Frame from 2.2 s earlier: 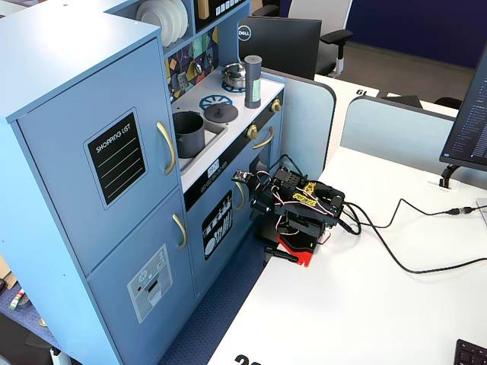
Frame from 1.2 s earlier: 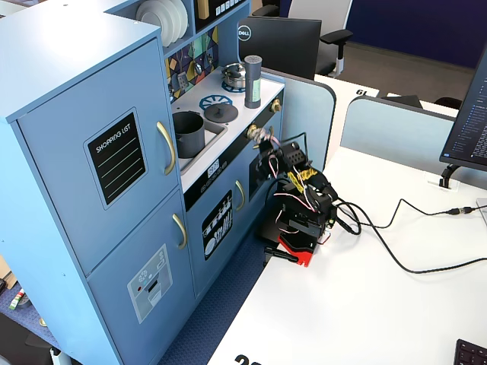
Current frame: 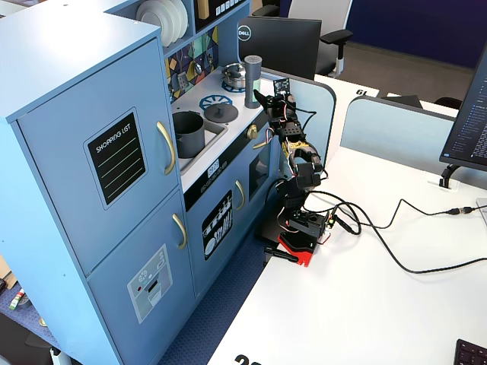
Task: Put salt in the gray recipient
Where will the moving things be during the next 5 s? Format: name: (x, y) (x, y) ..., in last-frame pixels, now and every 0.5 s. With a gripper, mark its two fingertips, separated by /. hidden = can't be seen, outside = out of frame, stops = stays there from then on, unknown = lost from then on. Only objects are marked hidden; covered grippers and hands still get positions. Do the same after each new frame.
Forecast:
gray cylindrical salt shaker: (253, 82) (253, 82) (253, 82) (253, 82) (251, 81) (245, 75) (236, 69) (215, 71) (202, 88) (190, 99) (185, 105)
black robot gripper: (254, 90)/(271, 95) (245, 88)/(265, 90) (237, 86)/(261, 84) (233, 80)/(257, 78) (238, 75)/(255, 75) (233, 68)/(250, 69) (224, 60)/(241, 64) (208, 56)/(221, 67) (192, 72)/(195, 92) (182, 81)/(176, 105) (181, 87)/(171, 110)

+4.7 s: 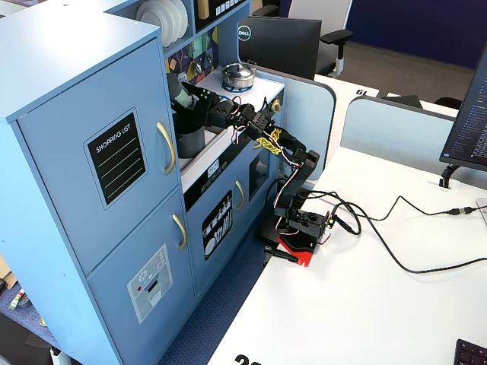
gray cylindrical salt shaker: (186, 101) (185, 108) (182, 109) (179, 108) (176, 106) (176, 106) (200, 90) (229, 70) (258, 68) (254, 74) (249, 81)
black robot gripper: (181, 82)/(171, 106) (181, 91)/(170, 113) (179, 93)/(168, 115) (174, 91)/(165, 114) (171, 89)/(163, 113) (171, 89)/(163, 113) (193, 76)/(195, 92) (221, 59)/(234, 67) (246, 62)/(263, 63) (241, 69)/(258, 68) (230, 75)/(252, 75)

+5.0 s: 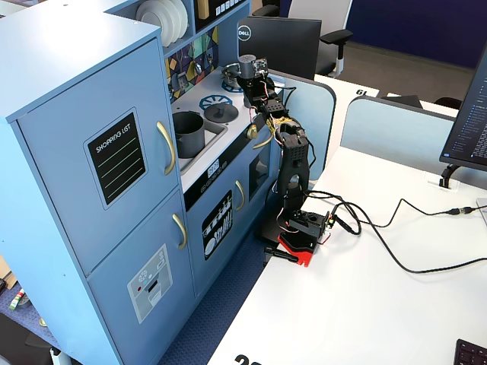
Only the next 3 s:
black robot gripper: (230, 75)/(252, 75) (239, 77)/(256, 77) (239, 84)/(260, 83) (250, 110)/(269, 109) (243, 169)/(250, 172) (244, 211)/(248, 211) (249, 216)/(251, 215)

